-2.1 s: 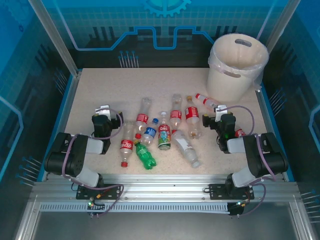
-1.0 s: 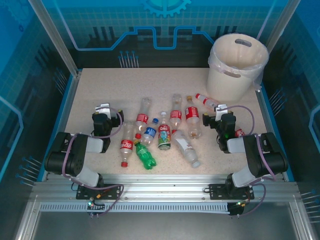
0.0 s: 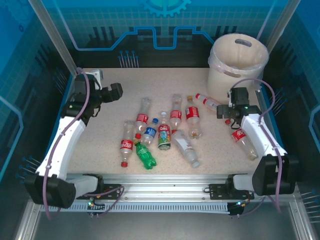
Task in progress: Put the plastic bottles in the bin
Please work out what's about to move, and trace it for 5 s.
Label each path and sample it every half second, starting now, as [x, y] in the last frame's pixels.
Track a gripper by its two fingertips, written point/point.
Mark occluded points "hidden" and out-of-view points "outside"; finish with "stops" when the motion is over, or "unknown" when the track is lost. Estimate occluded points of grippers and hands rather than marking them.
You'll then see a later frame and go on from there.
clear cola bottle with red cap: [242, 140] [242, 141] [240, 142] [232, 124] [220, 91] [236, 50] [238, 42] [233, 52] hidden [230, 70] [230, 70]
robot's left gripper: [97, 88]/[117, 85] [110, 96]/[127, 93] [110, 97]/[127, 95] [111, 95]/[127, 93] [115, 98]/[132, 95] [121, 106]/[137, 105] [122, 106]/[136, 106] [122, 107]/[136, 108] [119, 113]/[134, 115] [111, 125]/[127, 125] [117, 140]/[130, 140]
robot's right gripper: [222, 111]/[240, 112] [227, 130]/[245, 132] [227, 134]/[241, 136] [227, 128]/[238, 130] [204, 86]/[214, 85] [234, 30]/[246, 30] [234, 32]/[245, 33] [229, 47]/[240, 48] [228, 47]/[244, 48] [228, 53]/[247, 56] [211, 78]/[227, 79]

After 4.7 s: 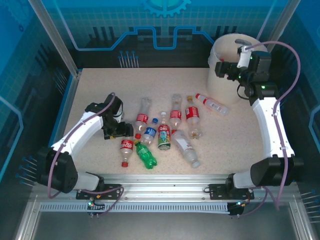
clear cola bottle with red cap: [127, 143] [127, 143] [126, 136] [144, 112] [162, 109] [167, 106] [197, 69] [216, 55] [230, 50] hidden hidden
robot's left gripper: [115, 134]/[129, 134] [120, 142]/[133, 141] [122, 136]/[130, 135] [136, 110]/[144, 111] [162, 108]/[168, 110] [163, 107]/[171, 110] [151, 107]/[166, 111] [131, 130]/[147, 127] [130, 140]/[144, 135] [134, 148]/[148, 144] [134, 155]/[150, 151]
robot's right gripper: [219, 64]/[238, 65] [207, 81]/[224, 81] [201, 85]/[217, 86] [181, 94]/[194, 91] [165, 96]/[174, 96] [163, 93]/[168, 93] [192, 62]/[199, 61] [228, 24]/[240, 23] [226, 36]/[237, 35] [226, 49]/[238, 48] [225, 46]/[243, 45]

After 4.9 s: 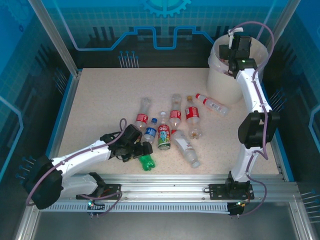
green bottle with yellow cap: [145, 156] [143, 157] [142, 148] [152, 124] [163, 113] [166, 108] [175, 96] [208, 59] [229, 41] hidden hidden
robot's left gripper: [134, 153]/[150, 149] [136, 160]/[151, 156] [137, 156]/[147, 154] [148, 123]/[156, 125] [162, 114]/[169, 117] [166, 108]/[172, 111] [162, 104]/[174, 110] [147, 118]/[161, 122] [140, 125]/[155, 126] [132, 129]/[148, 129] [129, 126]/[145, 126]
robot's right gripper: [225, 46]/[242, 46] [221, 48]/[242, 47] [207, 66]/[225, 64] [174, 96]/[184, 92] [164, 103]/[172, 100] [162, 103]/[167, 102] [167, 96]/[172, 95] [208, 53]/[218, 52] [228, 36]/[240, 34] [228, 45]/[240, 43] [231, 54]/[241, 53]

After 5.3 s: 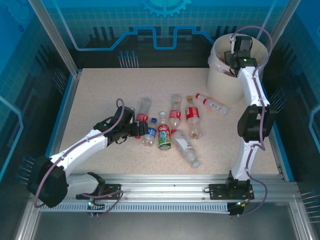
clear cola bottle with red cap: [142, 117] [142, 117] [143, 117] [143, 116] [146, 113] [152, 105] [166, 105] [169, 106] [174, 101] [193, 74] [221, 42]
robot's left gripper: [128, 125]/[144, 125] [130, 122]/[146, 121] [133, 118]/[147, 118] [136, 118]/[148, 118] [139, 117]/[148, 117] [141, 106]/[150, 106] [159, 108]/[168, 111] [162, 109]/[170, 111] [160, 106]/[173, 109] [145, 108]/[161, 110] [139, 117]/[155, 117]
robot's right gripper: [230, 55]/[243, 53] [229, 56]/[248, 54] [231, 56]/[254, 57] [213, 83]/[231, 83] [204, 97]/[219, 98] [187, 99]/[200, 99] [170, 98]/[181, 99] [169, 94]/[176, 96] [171, 90]/[176, 92] [186, 68]/[193, 68] [218, 36]/[228, 34]

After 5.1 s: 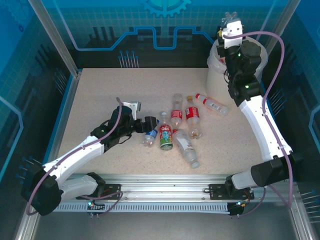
clear cola bottle with red cap: [227, 37] [226, 43] [230, 54] [232, 58] [230, 59] stops
small bottle with blue label: [151, 134] [151, 134] [151, 134] [151, 134] [151, 134] [151, 134] [148, 133] [146, 127] [146, 119] [153, 115] [157, 116]
robot's left gripper: [139, 117]/[154, 117] [140, 118]/[155, 118] [139, 120]/[154, 121] [139, 122]/[155, 123] [136, 126]/[152, 127] [136, 126]/[152, 128] [141, 131]/[155, 133] [142, 132]/[152, 134] [142, 120]/[152, 121] [150, 114]/[159, 116] [156, 114]/[164, 118]
robot's right gripper: [225, 29]/[235, 26] [228, 37]/[237, 35] [231, 50]/[239, 48] [232, 54]/[245, 53] [229, 55]/[249, 53] [229, 49]/[253, 47] [211, 77]/[230, 78] [203, 93]/[219, 96] [186, 103]/[200, 103] [163, 110]/[172, 110] [154, 110]/[161, 112]

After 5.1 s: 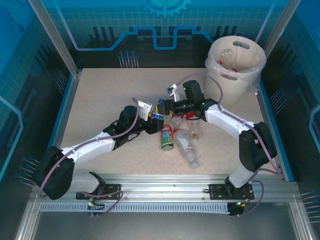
small bottle with blue label: [158, 116] [162, 110] [199, 57] [228, 44] hidden hidden hidden hidden hidden hidden hidden
robot's left gripper: [156, 114]/[164, 118] [153, 110]/[167, 117] [148, 116]/[162, 121] [148, 121]/[163, 124] [146, 123]/[161, 126] [146, 125]/[162, 128] [147, 126]/[163, 129] [149, 127]/[165, 130] [154, 133]/[170, 134] [159, 137]/[172, 136] [161, 138]/[171, 138]
robot's right gripper: [155, 110]/[160, 112] [161, 104]/[166, 105] [198, 49]/[208, 48] [225, 36]/[238, 33] [229, 51]/[240, 49] [230, 57]/[241, 56] [227, 58]/[246, 57] [228, 57]/[250, 55] [223, 60]/[246, 58] [211, 82]/[231, 81] [203, 100]/[221, 100]

